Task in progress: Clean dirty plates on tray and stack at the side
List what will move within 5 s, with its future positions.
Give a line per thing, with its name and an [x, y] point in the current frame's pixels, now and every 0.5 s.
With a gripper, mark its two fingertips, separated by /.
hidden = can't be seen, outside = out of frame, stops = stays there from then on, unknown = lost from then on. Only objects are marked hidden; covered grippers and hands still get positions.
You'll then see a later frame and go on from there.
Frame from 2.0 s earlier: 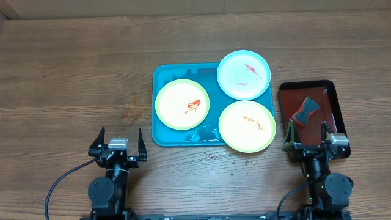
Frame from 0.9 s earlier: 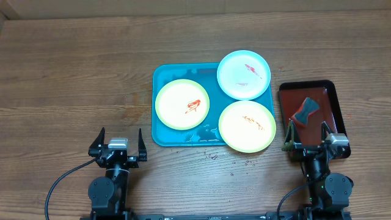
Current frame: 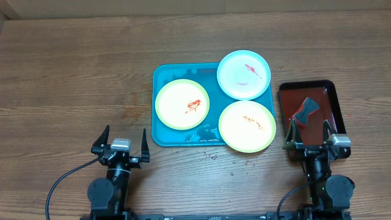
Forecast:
yellow plate with red smear: [182, 105] [182, 105] [182, 105] [182, 105] [182, 105] [182, 104] [183, 104] [186, 102] [188, 100] stops
robot's left gripper: [110, 127]/[143, 130] [111, 110]/[146, 118] [113, 84]/[147, 90] [125, 86]/[154, 86] [144, 100]/[165, 93] [153, 104]/[162, 102] [157, 102]/[164, 101] [162, 101]/[162, 101] [163, 104]/[163, 104] stops
robot's right gripper: [292, 120]/[323, 121] [305, 106]/[340, 107] [303, 75]/[339, 81] [287, 76]/[318, 84] [299, 80]/[322, 88] [301, 81]/[325, 89] [301, 82]/[325, 90] [301, 82]/[325, 91] [311, 86]/[325, 96] [312, 100]/[322, 107] [303, 111]/[310, 115]

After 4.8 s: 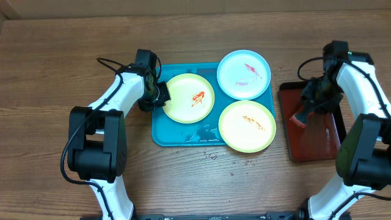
yellow plate with red smear: [188, 98] [188, 98] [188, 98] [188, 98] [190, 99] [192, 103] stops
red and dark green sponge: [305, 112] [304, 113] [307, 108] [309, 104] [280, 90] [233, 85] [210, 104] [199, 113] [190, 112] [200, 103] [186, 101]
robot's left gripper: [163, 104]/[163, 104] [163, 104]/[163, 104] [163, 104]/[163, 104] [163, 104]/[163, 104] [164, 106]/[164, 106] [168, 109]/[168, 109] stops
robot's right gripper: [305, 105]/[315, 111] [304, 116]/[304, 116] [305, 110]/[306, 110] [310, 100]/[310, 100] [297, 92]/[297, 92] [220, 84]/[220, 84] [210, 105]/[210, 105] [199, 108]/[199, 108] [194, 112]/[194, 112] [212, 99]/[212, 99] [184, 103]/[184, 103]

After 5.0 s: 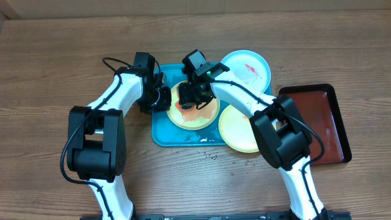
red and dark green sponge: [186, 101] [183, 115] [208, 100] [190, 106] [187, 110] [205, 109] [208, 107] [201, 104] [199, 102] [201, 102] [211, 82]
robot's left gripper: [169, 109]/[169, 109] [170, 109]/[170, 109] [170, 109]/[170, 109] [170, 109]/[170, 109] [169, 109]/[170, 109] [170, 109]/[170, 109] [170, 109]/[170, 109] [169, 109]/[170, 109] [170, 105]/[172, 105] [174, 102]/[174, 102] [169, 102]/[169, 102]
robot's right gripper: [184, 103]/[184, 103] [186, 120]/[186, 120] [209, 99]/[209, 99] [184, 102]/[184, 102] [179, 110]/[179, 110] [215, 100]/[215, 100] [201, 112]/[201, 112] [182, 106]/[182, 106] [203, 100]/[203, 100] [203, 101]/[203, 101] [212, 78]/[213, 78]

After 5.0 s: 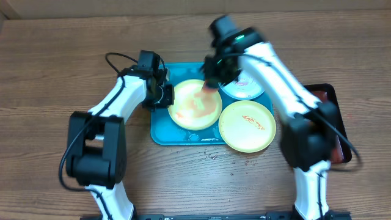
yellow plate with red smear: [195, 105] [180, 91] [179, 88] [174, 69] [171, 64] [176, 80] [172, 94] [133, 83] [128, 89] [123, 96] [122, 99]
red and dark green sponge: [211, 82] [282, 50] [292, 51] [295, 53] [295, 53] [295, 54] [295, 55] [295, 55] [295, 56] [295, 56] [293, 63]
robot's left gripper: [169, 102]/[169, 102] [152, 89]/[153, 89] [157, 82]/[157, 82] [159, 67]/[159, 67] [158, 66]/[158, 66] [165, 70]/[165, 70] [153, 90]/[153, 90] [98, 95]/[98, 95] [99, 112]/[99, 112] [96, 114]/[109, 106] [154, 86]/[168, 83]
robot's right gripper: [212, 78]/[213, 78] [284, 51]/[285, 51] [296, 52]/[296, 52] [297, 54]/[297, 54] [297, 55]/[297, 55] [297, 56]/[297, 56] [297, 57]/[297, 57] [297, 56]/[297, 56] [297, 56]/[297, 56] [297, 57]/[297, 57] [293, 69]/[293, 69]

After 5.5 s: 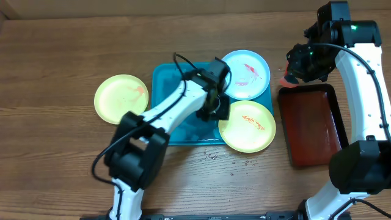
yellow plate with orange streak: [247, 126] [245, 125] [223, 119] [201, 108] [195, 103] [195, 103] [196, 102] [197, 101] [198, 100] [196, 101] [195, 102]
red and dark green sponge: [289, 75] [289, 75] [289, 75] [289, 75] [288, 74] [287, 74] [278, 73] [262, 72] [248, 73] [233, 86] [218, 98]
robot's left gripper: [216, 117]/[227, 117] [223, 122]/[223, 122] [197, 112]/[197, 112] [171, 86]/[179, 91] [155, 94]/[176, 97] [168, 118]/[183, 113] [166, 114]/[175, 111] [173, 111]/[173, 111] [171, 104]/[171, 104] stops
robot's right gripper: [290, 74]/[290, 74] [290, 74]/[290, 74] [290, 74]/[290, 74] [290, 74]/[290, 74] [288, 73]/[288, 73] [288, 72]/[288, 72] [288, 72]/[288, 72] [285, 71]/[286, 71] [241, 74]/[241, 74] [207, 96]/[207, 96] [209, 104]/[209, 104]

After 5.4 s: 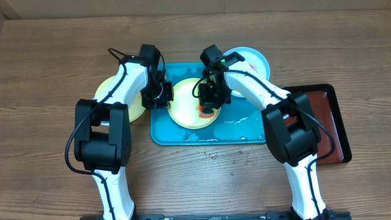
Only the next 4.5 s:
red and dark green sponge: [206, 108] [208, 106] [210, 103] [211, 103] [211, 106] [197, 94] [194, 102] [211, 96] [203, 105] [187, 101]
robot's right gripper: [206, 107]/[206, 107] [195, 110]/[195, 110] [216, 106]/[216, 106] [204, 102]/[204, 102] [213, 110]/[213, 110] [194, 89]/[194, 89] [189, 110]/[189, 110] [220, 99]/[220, 99] [196, 107]/[196, 107] [194, 98]/[194, 98]

